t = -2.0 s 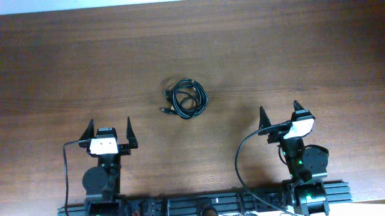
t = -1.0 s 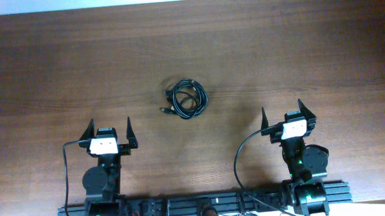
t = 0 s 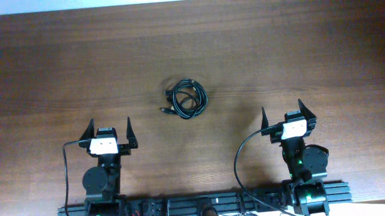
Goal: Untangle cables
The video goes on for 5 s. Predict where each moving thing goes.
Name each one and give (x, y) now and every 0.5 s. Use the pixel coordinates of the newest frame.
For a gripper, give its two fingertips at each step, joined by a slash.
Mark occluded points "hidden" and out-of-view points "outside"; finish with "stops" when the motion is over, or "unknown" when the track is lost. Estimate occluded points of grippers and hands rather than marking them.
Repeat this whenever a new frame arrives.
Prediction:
robot's left gripper: (95, 121)/(128, 119) (95, 121)/(128, 119) (95, 121)/(128, 119) (95, 121)/(128, 119) (95, 121)/(128, 119) (96, 118)/(129, 117) (85, 115)/(125, 118) (102, 122)/(140, 133) (113, 115)/(148, 127) (121, 102)/(152, 113) (131, 91)/(160, 110)
robot's right gripper: (264, 108)/(296, 101) (264, 108)/(296, 101) (264, 108)/(296, 101) (264, 108)/(296, 101) (264, 108)/(296, 101) (265, 104)/(299, 97) (283, 107)/(322, 101) (266, 130)/(299, 111) (257, 125)/(283, 101) (224, 86)/(246, 82) (203, 85)/(227, 80)

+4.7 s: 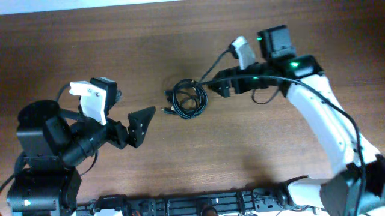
thick black cable: (188, 98) (188, 98) (188, 98) (186, 99) (184, 102) (188, 84) (185, 59) (183, 45) (184, 51) (175, 65) (178, 87)
black USB cable: (186, 100) (186, 100) (186, 100) (186, 100) (185, 106) (191, 90) (195, 72) (200, 66) (205, 76) (197, 90) (195, 105)
thin black cable: (186, 99) (186, 99) (186, 99) (185, 99) (185, 106) (192, 91) (197, 73) (204, 68) (209, 78) (202, 91) (200, 107)
robot's left gripper: (123, 95)/(154, 109) (138, 92)/(164, 114) (141, 91)/(166, 116) (142, 91)/(166, 116) (143, 91)/(167, 117) (142, 96)/(167, 121) (133, 98)/(161, 118) (132, 95)/(161, 115) (136, 85)/(161, 96) (142, 66)/(150, 71) (150, 66)/(153, 68)
robot's right gripper: (208, 86)/(230, 80) (201, 90)/(220, 85) (200, 98)/(213, 94) (195, 103)/(206, 99) (200, 104)/(201, 104) (197, 78)/(197, 78) (198, 54)/(198, 54) (199, 28)/(199, 28) (200, 39)/(200, 39) (192, 54)/(192, 54) (188, 59)/(188, 59)

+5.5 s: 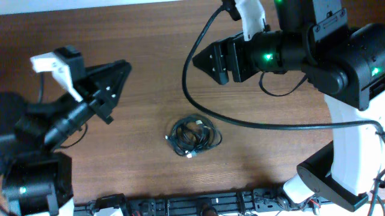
thick black cable: (192, 136) (192, 136) (192, 136) (192, 136) (192, 136) (192, 136) (192, 136) (192, 136) (184, 114) (174, 88) (169, 76)
black USB cable: (194, 136) (194, 136) (194, 136) (194, 136) (194, 136) (194, 136) (194, 136) (194, 136) (188, 119) (184, 99) (191, 91)
thin black cable: (197, 137) (197, 137) (197, 137) (197, 137) (197, 137) (197, 137) (197, 137) (197, 137) (193, 121) (194, 102) (202, 94)
robot's left gripper: (129, 64)/(132, 66) (126, 89)/(137, 93) (136, 118)/(144, 120) (166, 131)/(175, 135) (184, 129)/(196, 134) (189, 117)/(203, 125) (164, 113)/(180, 123) (174, 126)/(179, 130) (181, 108)/(181, 108) (154, 83)/(154, 83) (148, 76)/(148, 76)
robot's right gripper: (195, 62)/(220, 51) (208, 58)/(238, 49) (214, 75)/(246, 62) (230, 101)/(263, 89) (230, 123)/(261, 114) (230, 128)/(260, 117) (229, 129)/(259, 118) (229, 130)/(258, 118) (229, 126)/(260, 114) (228, 127)/(257, 113) (209, 101)/(231, 78)

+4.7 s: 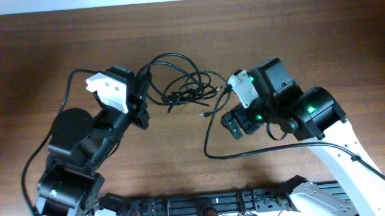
thick black cable: (173, 79) (166, 74) (160, 65) (146, 72) (138, 70) (137, 74) (139, 76) (141, 71) (140, 59) (146, 50) (155, 49)
black USB cable: (189, 91) (192, 91) (189, 89) (193, 85) (160, 91) (165, 98) (165, 104) (154, 106) (154, 106) (154, 107) (156, 110)
thin black cable: (203, 93) (202, 95) (199, 93) (206, 80) (171, 94) (172, 99) (174, 109) (177, 127) stops
robot's left gripper: (149, 75)/(149, 75) (146, 73)/(146, 73) (138, 66)/(138, 66) (120, 80)/(120, 80) (121, 68)/(121, 68) (132, 63)/(132, 63) (137, 58)/(137, 58) (133, 54)/(133, 54) (125, 44)/(125, 44) (147, 23)/(147, 23) (144, 22)/(146, 24)
robot's right gripper: (222, 122)/(247, 102) (207, 100)/(225, 79) (210, 89)/(211, 89) (241, 54)/(241, 54) (242, 69)/(281, 62) (212, 100)/(233, 78) (202, 104)/(215, 87) (200, 107)/(213, 88) (174, 80)/(185, 58) (144, 91)/(148, 66) (145, 74)/(145, 74)

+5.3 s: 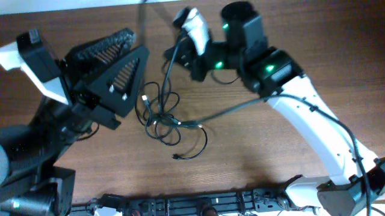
thick black cable: (161, 51) (253, 13) (335, 70) (374, 117) (370, 126) (360, 115) stops
black USB cable: (157, 111) (185, 97) (194, 92) (194, 92) (194, 92) (194, 92) (194, 92) (194, 92) (193, 92) (193, 80) (196, 73)
thin black cable: (180, 127) (207, 115) (216, 111) (216, 111) (216, 111) (216, 111) (216, 111) (216, 111) (216, 111) (217, 108) (224, 102)
robot's left gripper: (133, 35)/(145, 49) (128, 51)/(141, 63) (135, 60)/(149, 71) (138, 66)/(151, 75) (148, 75)/(159, 87) (148, 76)/(160, 89) (150, 78)/(162, 92) (152, 82)/(163, 94) (154, 84)/(165, 98) (154, 85)/(165, 99) (153, 101)/(167, 114)
robot's right gripper: (170, 52)/(170, 52) (275, 22)/(275, 22) outside outside outside (321, 37)/(344, 50) (243, 76)/(269, 73) (215, 115)/(234, 106) (209, 115)/(209, 115) (203, 81)/(203, 81) (202, 29)/(202, 29)

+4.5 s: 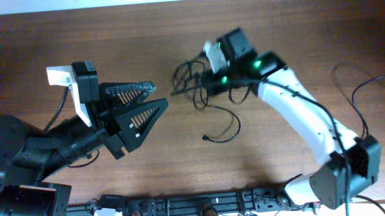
black USB cable: (193, 80) (196, 73) (196, 66) (186, 67) (184, 75) (179, 78) (183, 85) (176, 98) (142, 82) (155, 90) (151, 87)
thin black cable: (217, 108) (224, 102) (223, 96) (207, 92) (209, 98) (206, 99) (208, 100) (202, 100) (182, 96) (197, 97) (187, 93)
robot's left gripper: (154, 85)/(165, 99) (153, 101)/(167, 114) (145, 101)/(161, 109) (186, 90)/(195, 105) (184, 75)/(195, 92) (191, 81)/(191, 81) (192, 82)/(192, 82) (178, 81)/(178, 81) (149, 59)/(149, 59) (142, 53)/(142, 53) (142, 50)/(142, 50)
robot's right gripper: (203, 81)/(203, 81) (202, 29)/(202, 29) outside outside (186, 9)/(186, 9) (178, 4)/(178, 4) outside outside/(266, 4) (237, 44)/(263, 28) (188, 77)/(195, 50) (171, 77)/(173, 57)

